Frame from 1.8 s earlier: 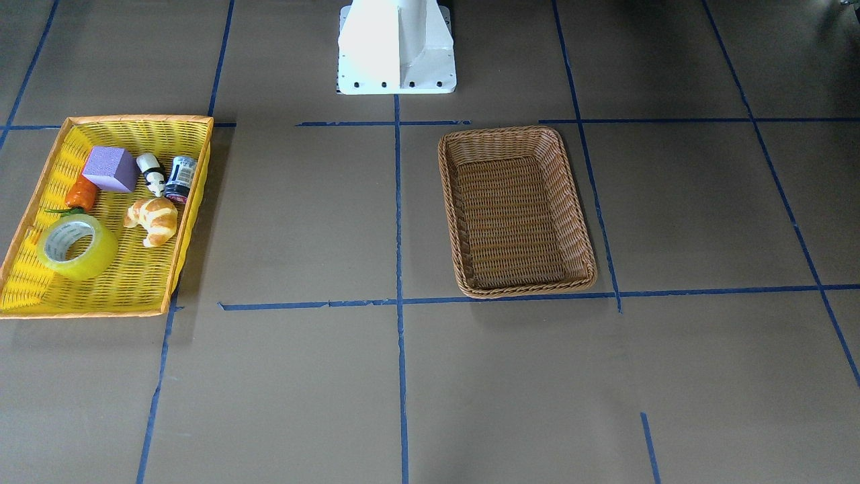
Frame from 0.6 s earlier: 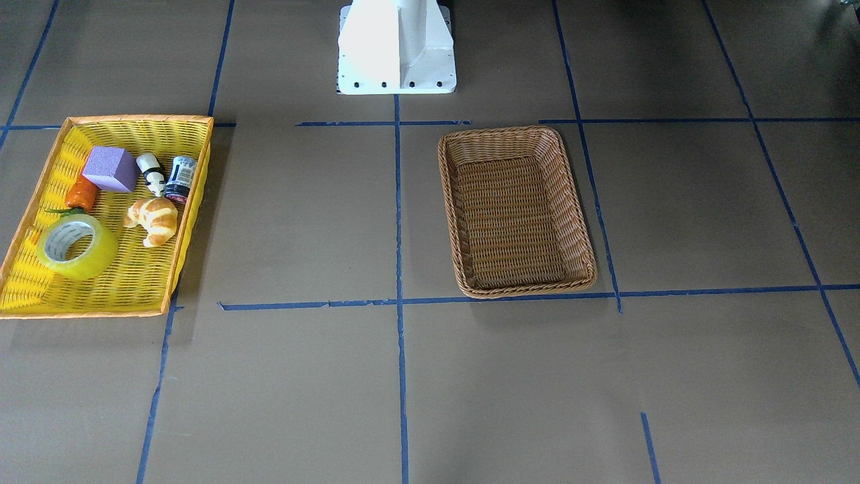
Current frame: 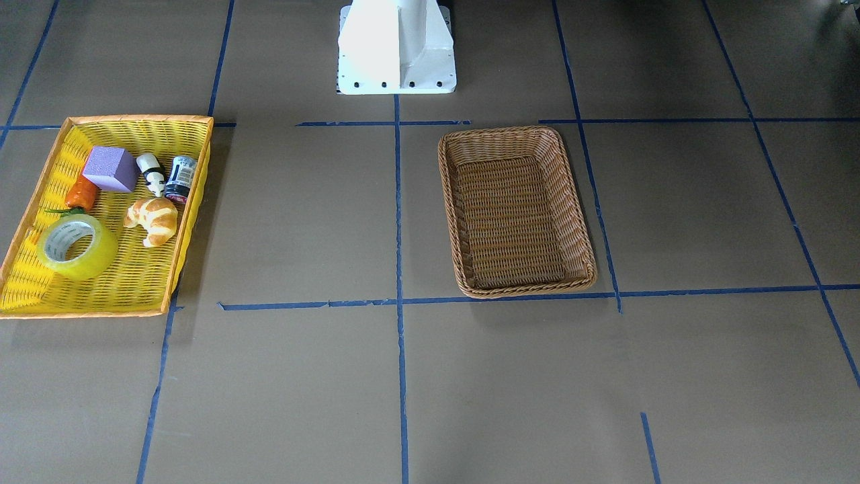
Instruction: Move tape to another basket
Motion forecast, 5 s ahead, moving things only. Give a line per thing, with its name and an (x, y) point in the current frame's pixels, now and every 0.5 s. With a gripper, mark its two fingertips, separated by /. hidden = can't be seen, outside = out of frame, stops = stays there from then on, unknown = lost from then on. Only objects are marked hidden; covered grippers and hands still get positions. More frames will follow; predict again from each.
robot's right gripper: outside outside outside outside (8, 219)/outside (57, 228)/outside (79, 233)/(24, 238) (83, 242)/(27, 247) (82, 245)/(27, 248) (87, 247)/(34, 251) (77, 252)/(56, 253)

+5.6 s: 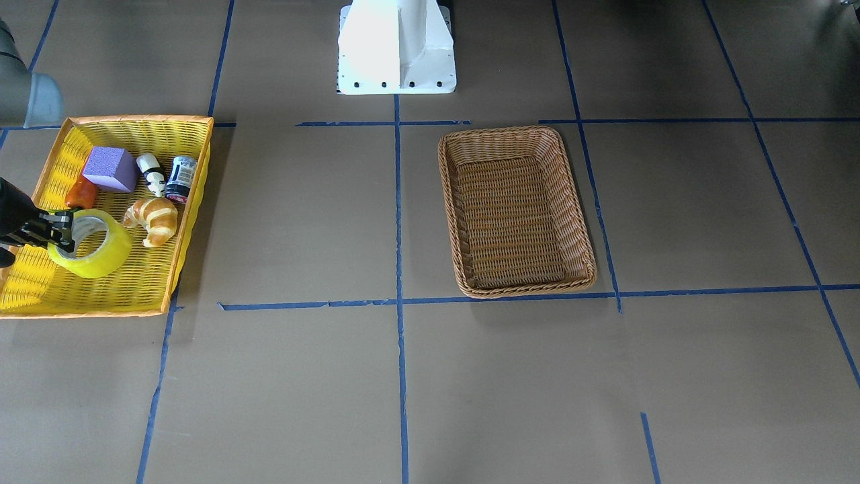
yellow tape roll: (90, 243) (120, 226) (150, 209) (187, 186) (253, 135) (319, 84) (379, 37) (400, 21) (411, 14) (420, 8) (425, 6)
robot's left gripper: outside outside outside/(857, 175) (789, 188)/(750, 182) (687, 165)/(664, 154) (604, 117)/(597, 93) (524, 56)/(530, 22) (466, 20)/outside (439, 6)/outside outside outside
robot's right gripper: (72, 247)/(61, 248) (68, 225)/(57, 227) (103, 213)/(93, 215) (184, 198)/(176, 200) (257, 159)/(252, 163) (319, 98)/(316, 104) (380, 48)/(377, 55) (402, 28)/(399, 36) (407, 23)/(404, 31) (417, 17)/(414, 25) (421, 16)/(418, 24)

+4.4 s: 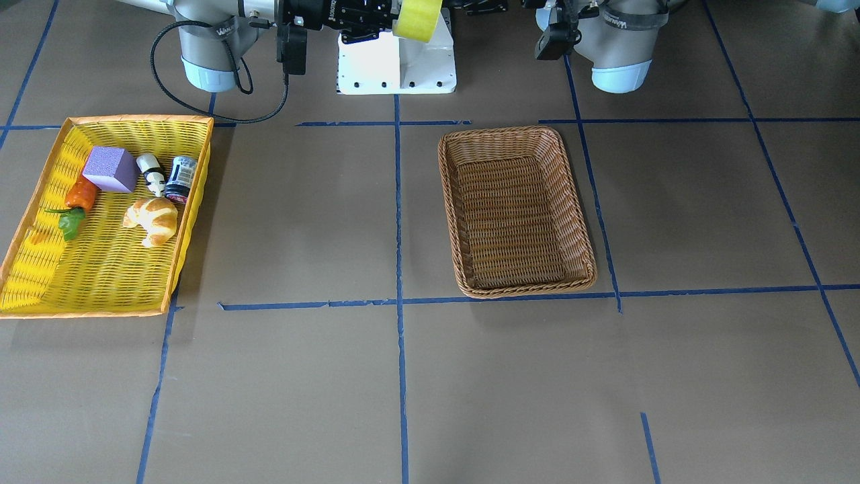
yellow tape roll: (419, 8) (424, 7) (429, 5) (434, 4) (454, 19) (477, 35) (481, 88) (489, 128) (500, 165) (510, 201) (514, 214)
robot's left gripper: outside outside outside outside outside (453, 22)/(453, 22) (448, 90)/(448, 90) (472, 140)/(472, 140) (481, 183)/(480, 183) (484, 215)/(483, 215) (487, 213)/(487, 213)
robot's right gripper: (415, 17)/(412, 25) (420, 16)/(417, 24) (422, 14)/(419, 22) (423, 4)/(413, 29) outside/(405, 35) (400, 37)/(377, 70) (346, 116)/(309, 137) (269, 195)/(217, 204) (186, 214)/(128, 227) (149, 216)/(89, 231) (141, 216)/(80, 231)

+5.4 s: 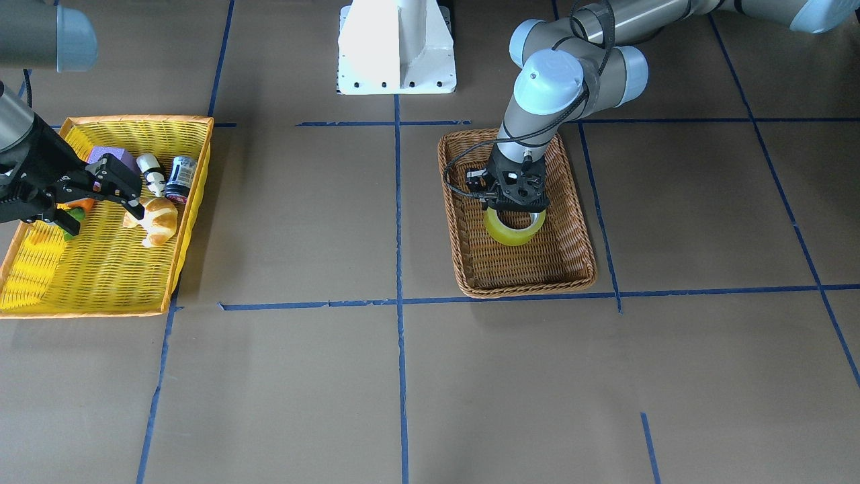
robot's left gripper: (492, 211)/(489, 211) (511, 209)/(471, 205) (539, 191)/(491, 185) (645, 180)/(590, 169) (809, 196)/(750, 182) outside outside outside outside outside outside
robot's right gripper: (141, 215)/(81, 230) (141, 214)/(81, 229) (106, 216)/(44, 231) outside outside outside outside outside outside outside outside

